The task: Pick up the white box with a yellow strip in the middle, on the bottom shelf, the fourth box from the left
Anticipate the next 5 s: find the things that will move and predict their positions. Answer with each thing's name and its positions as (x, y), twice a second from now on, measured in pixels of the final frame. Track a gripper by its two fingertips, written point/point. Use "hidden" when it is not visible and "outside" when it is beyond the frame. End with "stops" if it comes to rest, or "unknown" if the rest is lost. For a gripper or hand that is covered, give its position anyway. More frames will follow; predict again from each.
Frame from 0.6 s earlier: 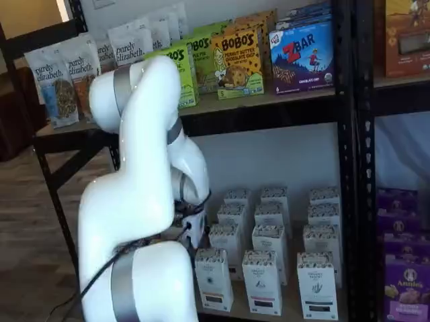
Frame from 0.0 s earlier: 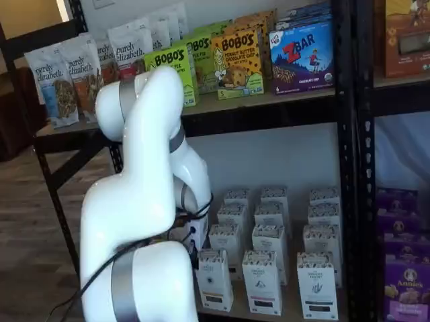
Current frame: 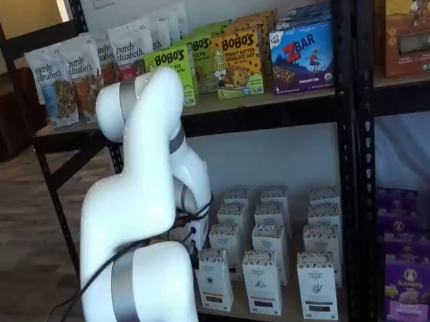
gripper: (195, 261)/(202, 240) (200, 260)/(206, 239) (203, 260)/(209, 239) (206, 262)/(211, 241) (209, 264)/(214, 244) (210, 267)/(216, 248) (211, 269)/(217, 250) (212, 269)/(216, 252) (212, 268)/(216, 254) (211, 269)/(215, 254) (211, 268)/(214, 258)

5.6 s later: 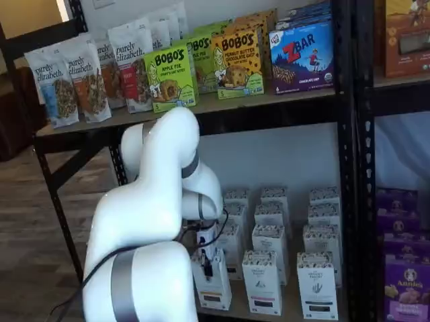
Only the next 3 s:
white box with yellow strip: (212, 279) (206, 282) (201, 288) (196, 293) (192, 291) (190, 277) (189, 264)
gripper: (209, 266)/(212, 256) (203, 269)/(206, 259) (198, 275)/(202, 263) (193, 281)/(197, 269) (189, 277)/(193, 265) (186, 265)/(190, 252) (185, 242)/(190, 229)

